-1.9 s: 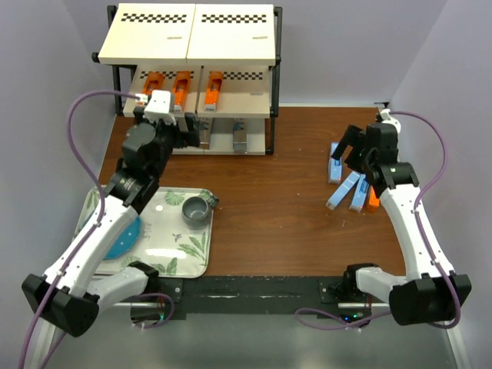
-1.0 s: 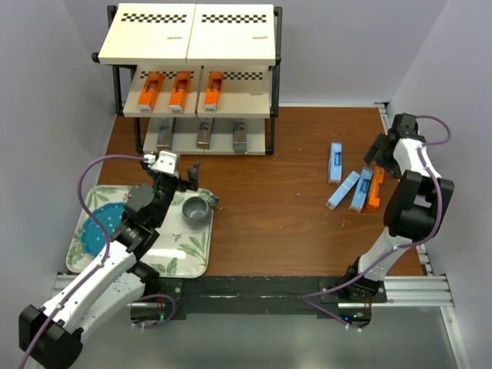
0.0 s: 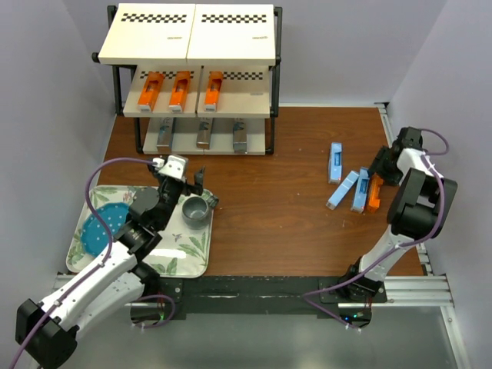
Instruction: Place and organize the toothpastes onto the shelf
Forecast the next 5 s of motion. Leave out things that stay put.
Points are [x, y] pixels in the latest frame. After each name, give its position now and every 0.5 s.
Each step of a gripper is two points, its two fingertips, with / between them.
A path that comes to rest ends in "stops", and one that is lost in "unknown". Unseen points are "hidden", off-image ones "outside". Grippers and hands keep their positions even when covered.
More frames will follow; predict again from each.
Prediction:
orange toothpaste box: [375, 190] [375, 190] [377, 190] [378, 191] [365, 168] hidden [283, 148] [278, 156] [277, 161] [276, 161] [265, 163]
robot's left gripper: [174, 156]/[203, 166] [175, 157]/[204, 167] [175, 157]/[204, 167] [175, 157]/[204, 167] [179, 149]/[208, 160] [204, 127]/[231, 142] [237, 125]/[258, 141] [247, 131]/[260, 143] [260, 146]/[271, 158] [265, 156]/[271, 162] [266, 159]/[270, 163]
robot's right gripper: [370, 176]/[383, 183] [369, 186]/[382, 193] [371, 190]/[384, 197] [371, 196]/[379, 201] [366, 182]/[374, 185] [321, 154]/[330, 150] [296, 160]/[303, 153] [290, 169]/[295, 160] [287, 170]/[292, 161] [287, 171]/[291, 162] [286, 174]/[298, 151]

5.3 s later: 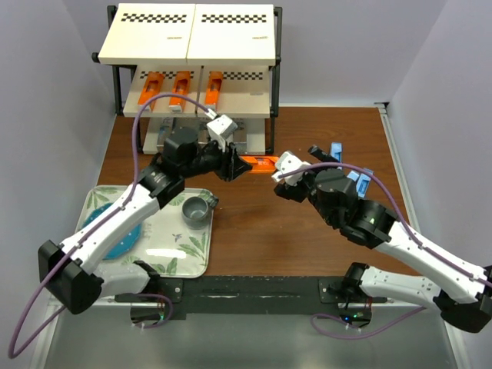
orange toothpaste box: [254, 165] [244, 142] [238, 106] [245, 89] stops
robot's left gripper: [245, 160]/[252, 166] [229, 143]/[238, 149] [226, 116]/[236, 119] [237, 93]/[248, 94] [240, 95]/[250, 95] [240, 94]/[251, 94] [235, 95]/[256, 94] [222, 91]/[251, 89] [184, 112]/[217, 114] [181, 152]/[211, 157] [185, 166]/[214, 169]
robot's right gripper: [291, 175]/[312, 150] [312, 163]/[343, 152] [322, 162]/[354, 159] [321, 171]/[352, 169] [323, 173]/[354, 171] [323, 174]/[353, 172] [323, 174]/[353, 172] [323, 173]/[354, 172] [322, 160]/[352, 163] [336, 149]/[356, 155] [330, 149]/[347, 154]

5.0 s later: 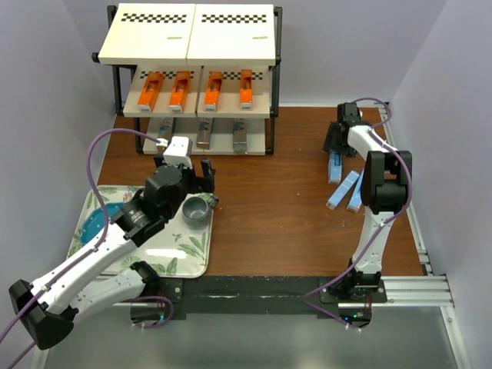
blue toothpaste box: [335, 163] [335, 163] [335, 164] [319, 162] [296, 167] [277, 173] [276, 175] [276, 176] [274, 176] [271, 179] [264, 150]
robot's left gripper: [184, 166]/[213, 169] [190, 164]/[219, 172] [190, 164]/[218, 172] [219, 169]/[243, 181] [251, 176]/[271, 197] [257, 177]/[278, 198] [257, 181]/[275, 196] [262, 178]/[278, 188] [266, 183]/[276, 189] [260, 185]/[270, 191] [248, 186]/[258, 193]
robot's right gripper: [330, 151]/[347, 155] [328, 160]/[343, 162] [330, 164]/[340, 165] [322, 155]/[332, 158] [290, 160]/[299, 165] [272, 169]/[281, 174] [272, 168]/[281, 174] [272, 170]/[281, 176] [270, 172]/[280, 178] [274, 157]/[294, 173] [302, 143]/[322, 161]

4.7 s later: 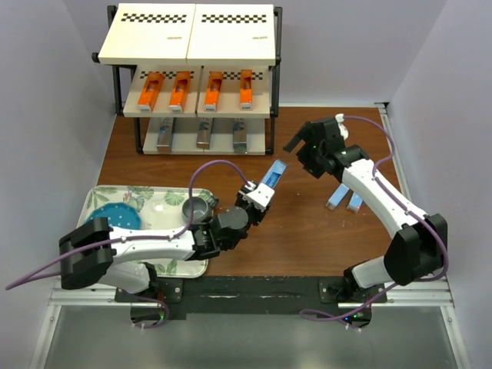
blue toothpaste box: [269, 181] [262, 134] [238, 79] [195, 37] [167, 34] [138, 31] [126, 33] stops
robot's left gripper: [257, 190]/[267, 196] [245, 164]/[255, 171] [225, 79]/[238, 87] [156, 39]/[171, 42] [113, 36]/[127, 38] [114, 36]/[127, 37] [109, 36]/[127, 36] [110, 33]/[129, 34] [95, 34]/[125, 33] [136, 79]/[168, 85] [172, 140]/[198, 150]
robot's right gripper: [285, 148]/[304, 166] [311, 145]/[331, 162] [317, 154]/[341, 168] [317, 166]/[342, 177] [317, 169]/[343, 178] [318, 172]/[344, 180] [318, 173]/[344, 180] [318, 173]/[344, 181] [325, 176]/[351, 185] [333, 178]/[356, 191] [357, 175]/[376, 190]

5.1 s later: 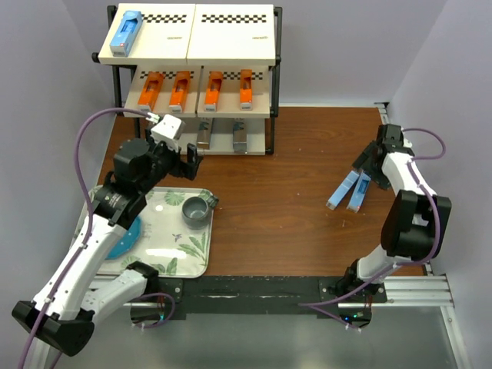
blue toothpaste box: [360, 191] [360, 191] [359, 189] [353, 182] [338, 179] [304, 182] [293, 183] [292, 183] [291, 183] [283, 169] [268, 135]
robot's left gripper: [177, 144]/[202, 155] [182, 148]/[206, 160] [185, 152]/[208, 165] [203, 153]/[224, 167] [253, 171]/[271, 192] [275, 184]/[293, 206] [274, 190]/[291, 208] [277, 186]/[292, 200] [282, 190]/[291, 198] [274, 188]/[283, 196] [253, 152]/[263, 159]
robot's right gripper: [360, 171]/[379, 185] [362, 172]/[378, 182] [363, 178]/[374, 184] [371, 171]/[379, 177] [344, 160]/[351, 167] [307, 169]/[314, 176] [297, 169]/[303, 176] [296, 169]/[302, 176] [294, 169]/[302, 177] [291, 156]/[312, 172] [310, 134]/[336, 146]

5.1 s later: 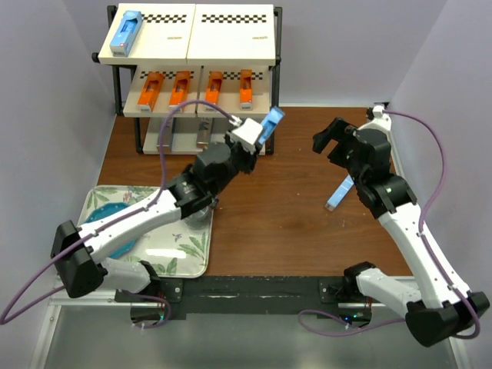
blue toothpaste box: [265, 129] [235, 62] [181, 20] [172, 19] [173, 21] [174, 29] stops
blue toothpaste box: [342, 191] [342, 191] [342, 191] [342, 191] [342, 191] [342, 191] [342, 191] [342, 191] [342, 191] [342, 191] [329, 194]
robot's left gripper: [251, 140]/[261, 146] [218, 60]/[231, 67] [170, 37]/[183, 39] [163, 31]/[177, 31] [164, 34]/[177, 34] [162, 34]/[181, 34] [146, 31]/[180, 30] [152, 86]/[186, 95] [177, 151]/[204, 164] [184, 158]/[209, 172] [218, 171]/[239, 190]
robot's right gripper: [316, 136]/[341, 147] [323, 149]/[349, 160] [324, 160]/[352, 169] [326, 163]/[355, 171] [326, 165]/[355, 173] [326, 166]/[355, 173] [334, 168]/[363, 177] [347, 176]/[368, 192] [352, 171]/[367, 183] [346, 176]/[357, 183] [337, 179]/[343, 184]

